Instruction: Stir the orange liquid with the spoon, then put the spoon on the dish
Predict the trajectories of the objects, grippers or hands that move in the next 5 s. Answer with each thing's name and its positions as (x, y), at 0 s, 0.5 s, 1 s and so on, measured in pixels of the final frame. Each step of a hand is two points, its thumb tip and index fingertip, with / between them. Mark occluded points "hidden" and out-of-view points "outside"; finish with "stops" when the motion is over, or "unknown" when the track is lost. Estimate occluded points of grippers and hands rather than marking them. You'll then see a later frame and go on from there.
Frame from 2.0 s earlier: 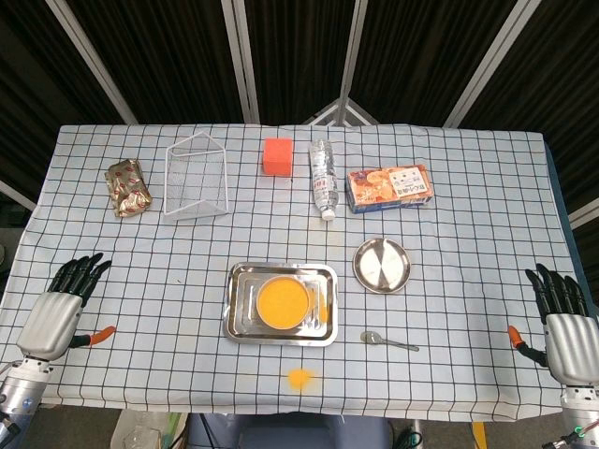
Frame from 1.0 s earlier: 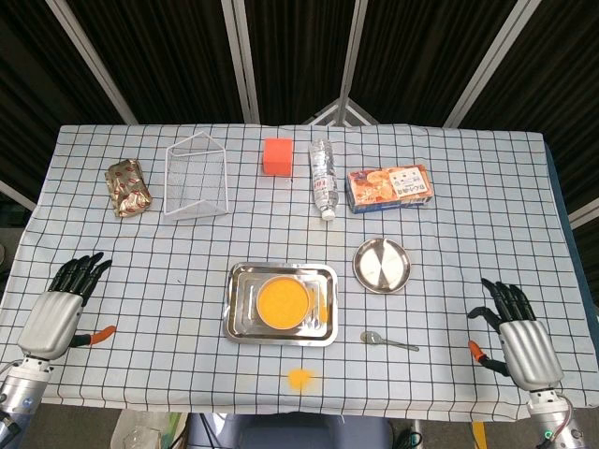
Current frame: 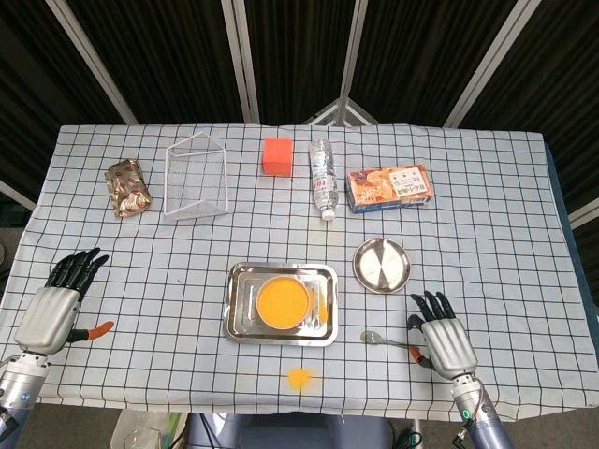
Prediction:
metal spoon: (388, 341) (388, 341) (388, 341) (388, 341) (388, 340) (387, 342) (377, 331) (352, 306) (331, 302) (311, 302) (305, 304)
right robot hand: (412, 348)/(409, 329) (406, 351)/(403, 333) (406, 352)/(404, 335) (402, 353)/(402, 339) (404, 346)/(403, 339) (403, 347)/(403, 341) (394, 336)/(394, 330) (372, 310)/(371, 303) (349, 303)/(348, 297) (327, 305)/(326, 297) (321, 306)/(319, 298)

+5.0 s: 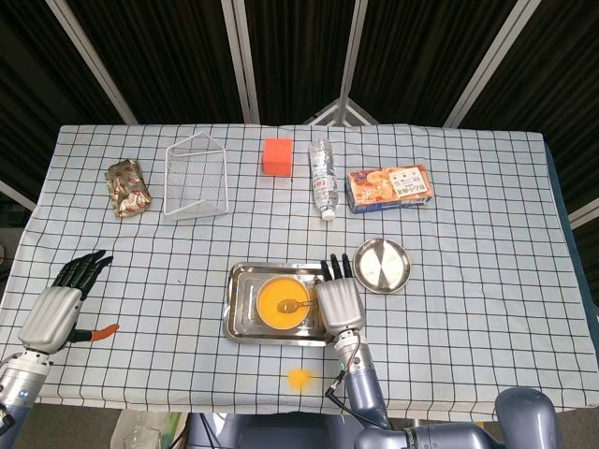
right robot hand: (321, 306)/(319, 298) (321, 303)/(319, 296) (320, 305)/(318, 297) (321, 305)/(317, 285) (324, 305)/(319, 279) (328, 303)/(325, 284) (327, 303)/(324, 288) (328, 302)/(327, 294) (325, 303)/(324, 295) stops

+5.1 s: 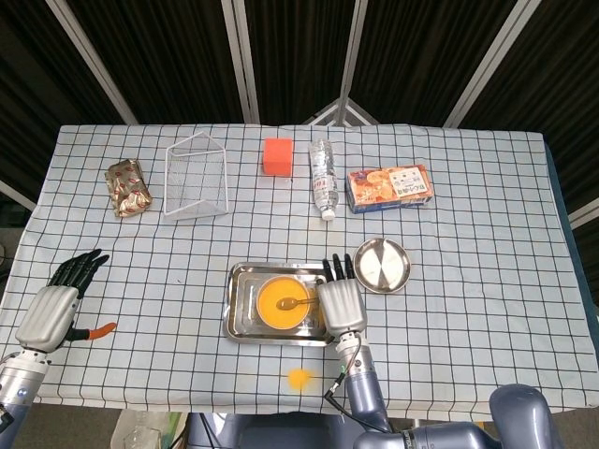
right robot hand: (322, 303)/(320, 296) (321, 304)/(320, 296) (319, 304)/(317, 297) (315, 303)/(313, 296) (310, 295)/(308, 287) (309, 293)/(306, 285) (313, 294)/(310, 287) (319, 296)/(316, 288) (325, 298)/(323, 291) (314, 297)/(312, 289) (305, 297)/(302, 290)

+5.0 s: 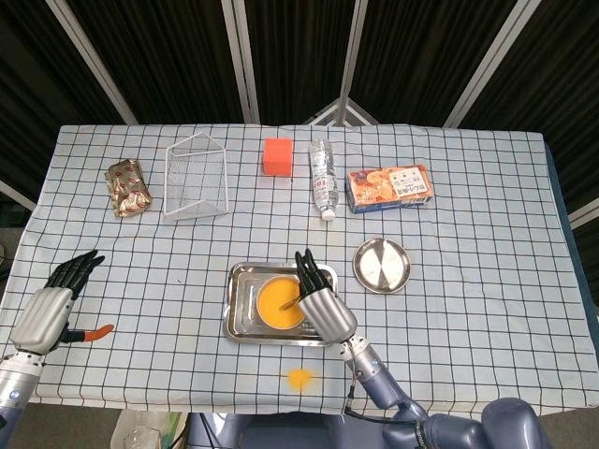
metal spoon: (299, 298) (302, 302) (302, 302) (300, 301) (299, 300) (305, 302) (307, 301) (306, 298) (305, 296) (308, 291) (309, 287)
robot's right hand: (308, 274) (311, 279) (310, 282) (309, 269) (305, 273) (312, 279) (316, 274) (312, 269) (310, 266) (313, 260) (314, 255)

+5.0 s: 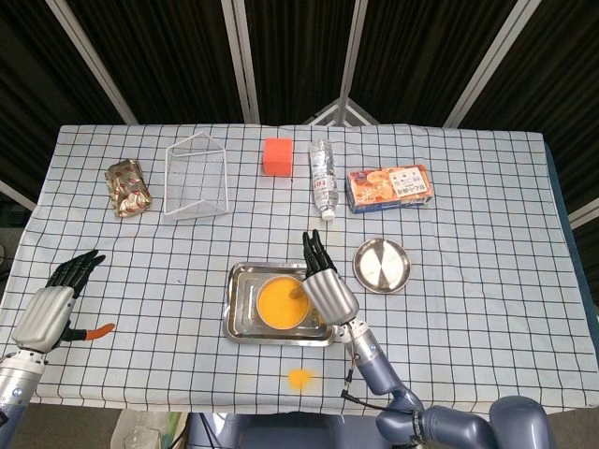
metal spoon: (309, 287) (309, 283) (305, 293) (301, 299) (302, 299) (305, 293) (306, 287) (303, 281) (304, 281) (301, 291) (298, 297)
right robot hand: (310, 288)/(307, 280) (310, 284)/(308, 275) (306, 294)/(304, 286) (301, 301)/(299, 294) (303, 301)/(300, 293) (306, 293)/(303, 284) (307, 288)/(304, 278) (304, 282)/(301, 273) (307, 282)/(304, 274) (306, 291)/(304, 283) (303, 296)/(301, 289)

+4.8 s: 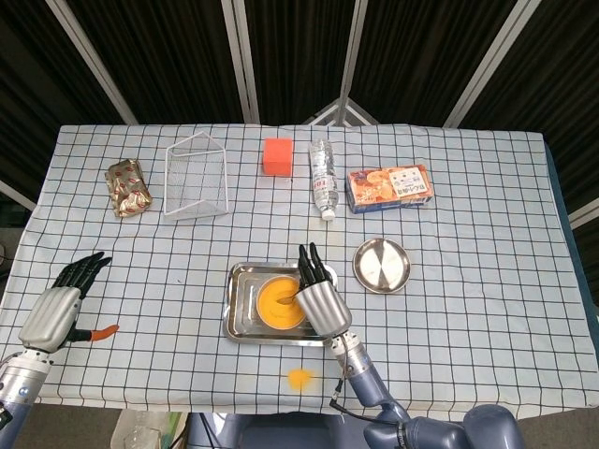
right robot hand: (302, 297)/(300, 289) (304, 296)/(301, 288) (306, 284)/(303, 277) (303, 293)/(301, 286) (304, 297)/(302, 290) (306, 295)/(304, 287) (307, 283)/(305, 276) (307, 283)/(305, 275) (315, 289)/(314, 282) (314, 288)/(312, 281) (309, 284)/(307, 275)

